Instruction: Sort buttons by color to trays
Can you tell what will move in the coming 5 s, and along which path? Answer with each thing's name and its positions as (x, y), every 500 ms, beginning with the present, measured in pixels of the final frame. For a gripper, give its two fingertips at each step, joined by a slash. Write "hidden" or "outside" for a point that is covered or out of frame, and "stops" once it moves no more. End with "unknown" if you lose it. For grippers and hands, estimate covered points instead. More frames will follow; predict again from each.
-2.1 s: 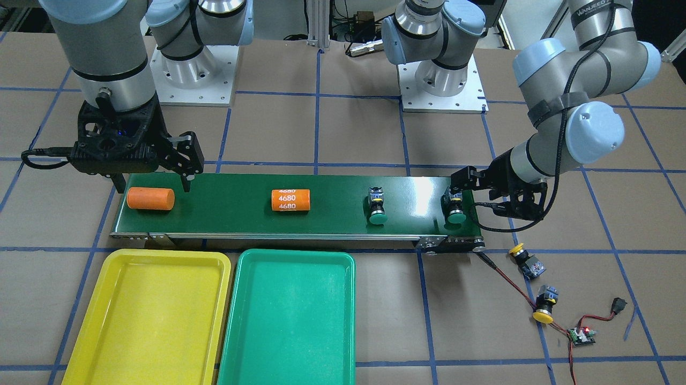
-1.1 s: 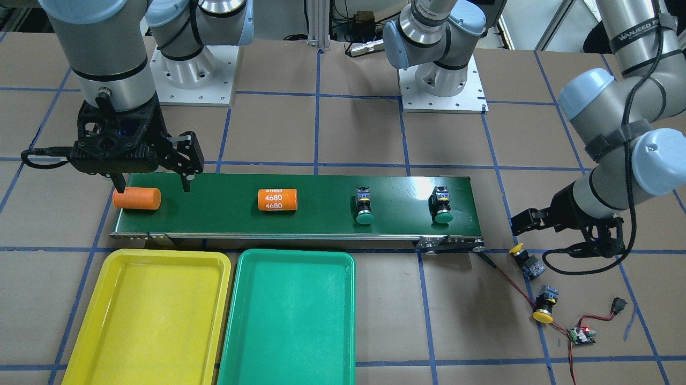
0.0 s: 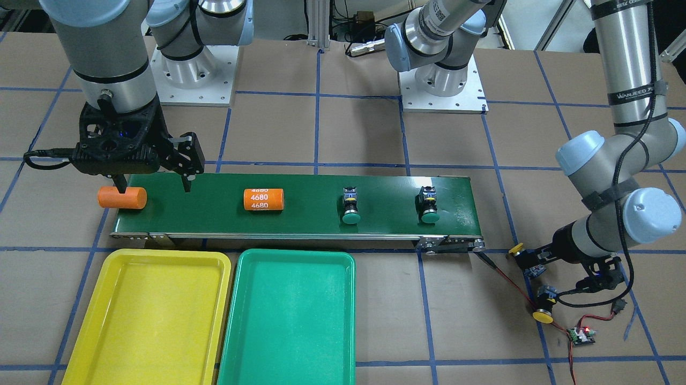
plain orange cylinder: (122, 198) (106, 203) (90, 208) (74, 213) stops
orange cylinder marked 4680: (264, 200) (255, 200) (247, 199) (238, 199) (231, 199) (224, 199) (216, 199) (207, 198) (199, 198) (191, 198) (183, 198)
green push button: (349, 205) (342, 205) (334, 205) (326, 205) (318, 205) (310, 204) (303, 204) (295, 204) (287, 204) (279, 204) (271, 204)
green push button: (429, 204) (421, 204) (412, 204) (404, 204) (397, 204) (390, 204) (382, 204) (375, 204) (368, 204) (360, 204) (352, 204)
yellow push button: (526, 261) (522, 246) (517, 232) (513, 218) (489, 210) (466, 203) (458, 204) (450, 205) (443, 206) (435, 206) (428, 206)
robot's left gripper: (551, 254)/(520, 265) (542, 258)/(522, 267) (546, 254)/(531, 258) (525, 224)/(508, 225) (485, 213)/(469, 209) (475, 211)/(459, 206) (487, 210)/(451, 201) (523, 216)/(481, 208) (571, 245)/(527, 233) (588, 281)/(545, 268) (576, 298)/(536, 283)

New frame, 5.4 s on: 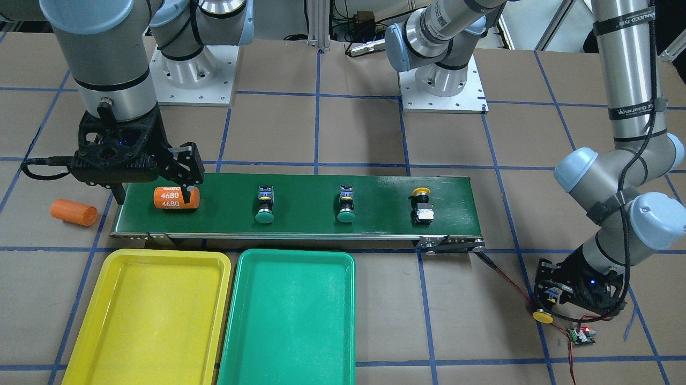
orange cylinder marked 4680: (177, 198) (167, 198) (159, 197) (151, 197) (144, 197) (136, 197) (128, 197) (106, 214) (90, 228) (88, 233) (87, 237)
green push button: (265, 204) (257, 204) (249, 204) (240, 204) (233, 204) (225, 204) (217, 203) (209, 203) (200, 203) (193, 203) (185, 203)
green push button: (346, 204) (337, 204) (330, 204) (322, 203) (314, 203) (307, 203) (299, 203) (291, 203) (283, 203) (276, 203) (268, 203)
yellow push button: (422, 206) (414, 206) (406, 206) (399, 205) (392, 205) (384, 205) (377, 205) (369, 205) (361, 205) (354, 205) (347, 205)
yellow push button: (546, 305) (549, 301) (518, 265) (482, 225) (467, 219) (452, 214) (437, 210) (429, 210) (421, 210) (414, 210) (407, 210)
robot's left gripper: (562, 299)/(537, 289) (556, 296)/(542, 290) (547, 260)/(532, 256) (490, 219)/(476, 216) (475, 200)/(461, 197) (489, 196)/(453, 190) (515, 182)/(474, 178) (533, 156)/(488, 152) (530, 151)/(486, 147) (528, 151)/(484, 147) (516, 146)/(471, 144)
robot's right gripper: (186, 200)/(126, 201) (186, 200)/(126, 201) (186, 200)/(126, 201) (186, 200)/(126, 201) (186, 200)/(126, 201) (186, 200)/(126, 201) (186, 200)/(126, 201) (186, 200)/(126, 201) (187, 199)/(127, 199) (193, 199)/(137, 200) (186, 196)/(141, 199)

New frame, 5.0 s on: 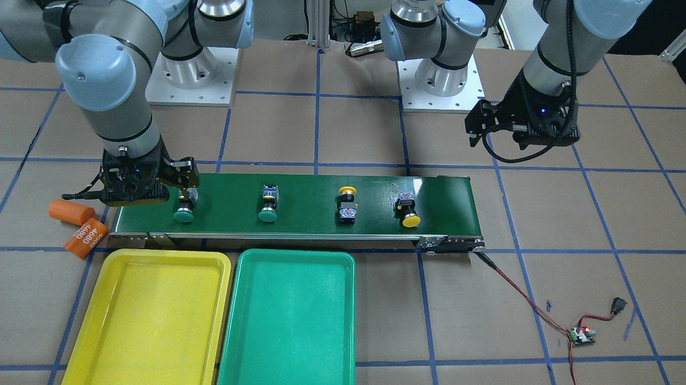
green push button: (185, 203) (178, 203) (171, 203) (164, 203) (154, 202) (146, 202) (139, 204) hidden hidden hidden (258, 366)
green push button: (269, 203) (262, 203) (254, 202) (247, 202) (239, 202) (233, 202) (228, 202) hidden hidden hidden hidden
yellow push button: (347, 205) (340, 205) (332, 205) (325, 204) (319, 204) (313, 204) (308, 204) (299, 204) (289, 204) (281, 204) (274, 204)
yellow push button: (407, 210) (400, 209) (393, 209) (386, 209) (380, 209) (374, 209) (368, 209) (360, 209) (350, 209) (343, 209) (335, 209)
robot's left gripper: (518, 147)/(473, 145) (502, 136)/(456, 134) (502, 135)/(457, 132) (502, 138)/(457, 135) (503, 138)/(458, 136) (503, 139)/(458, 137) (505, 140)/(459, 138) (505, 135)/(458, 133) (505, 126)/(458, 124) (503, 124)/(456, 122) (492, 128)/(445, 123)
robot's right gripper: (188, 196)/(142, 199) (185, 193)/(146, 195) (190, 192)/(157, 194) (179, 203)/(147, 205) (157, 211)/(136, 212) (152, 209)/(133, 210) (158, 225)/(137, 227) (227, 266)/(205, 270) (270, 308)/(249, 312) (281, 326)/(247, 334) (272, 290)/(224, 299)

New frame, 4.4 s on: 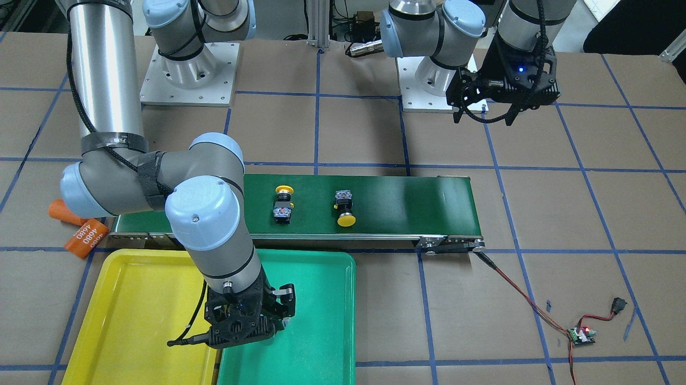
green push button: hidden hidden (185, 202) (180, 202) (170, 203) (161, 204) (152, 206) (180, 229) (211, 254) hidden hidden
yellow push button: (283, 204) (275, 204) (267, 204) (259, 204) (251, 204) (243, 204) (235, 203) (228, 203) (221, 203) (212, 204) (202, 204)
yellow push button: (344, 209) (336, 209) (328, 209) (320, 208) (313, 208) (305, 207) (297, 207) (290, 207) (283, 207) hidden hidden
robot's left gripper: (504, 124)/(457, 122) (497, 127)/(450, 123) (481, 131)/(434, 125) (480, 132)/(434, 126) (480, 132)/(434, 126) (480, 131)/(434, 125) (481, 131)/(434, 125) (490, 132)/(444, 127) stops
robot's right gripper: (278, 325)/(251, 331) (279, 300)/(230, 310) (231, 253)/(182, 257) (191, 213)/(144, 213) (183, 200)/(140, 199) (180, 197)/(149, 196) (162, 200)/(147, 199) (156, 216)/(140, 215) (219, 246)/(203, 246) (285, 277)/(269, 276) (298, 297)/(283, 296)

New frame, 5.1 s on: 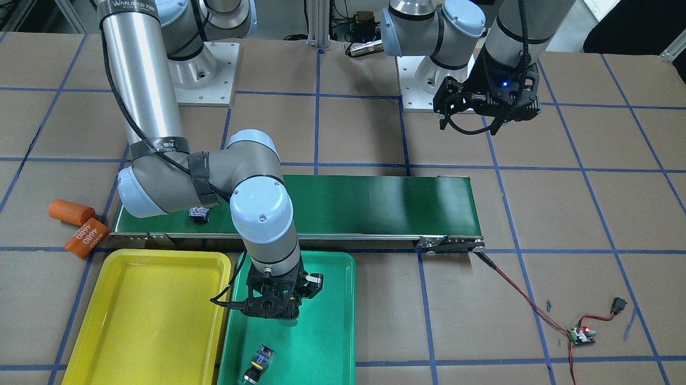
yellow push button: (200, 204) hidden hidden hidden hidden (159, 205) (148, 229) (137, 254) (132, 274) (141, 288) (151, 301)
yellow push button: hidden hidden (244, 207) (240, 207) (231, 207) (221, 207) (214, 207) (206, 207) (198, 206) (191, 206) (185, 206)
robot's right gripper: (299, 300)/(284, 299) (306, 308)/(276, 307) (258, 276)/(208, 276) (185, 226)/(135, 225) (177, 201)/(135, 200) (181, 203)/(145, 202) (164, 212)/(145, 212) (140, 239)/(119, 238) (148, 283)/(127, 283) (164, 288)/(124, 290) (171, 241)/(124, 243)

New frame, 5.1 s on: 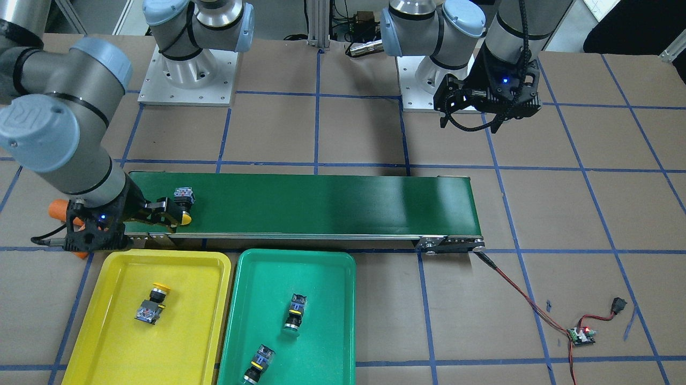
yellow push button: (183, 206) (176, 206) (167, 206) (157, 211) (147, 217) (155, 255) (176, 304) (196, 316) stops
robot's right gripper: (174, 230)/(127, 231) (190, 195)/(148, 196) (183, 199)/(147, 200) (169, 210)/(143, 210) (160, 215)/(142, 216) (152, 250)/(132, 251) (189, 308)/(169, 309) (201, 314)/(170, 315) (197, 287)/(145, 288) (186, 230)/(130, 230) (182, 176)/(123, 175)

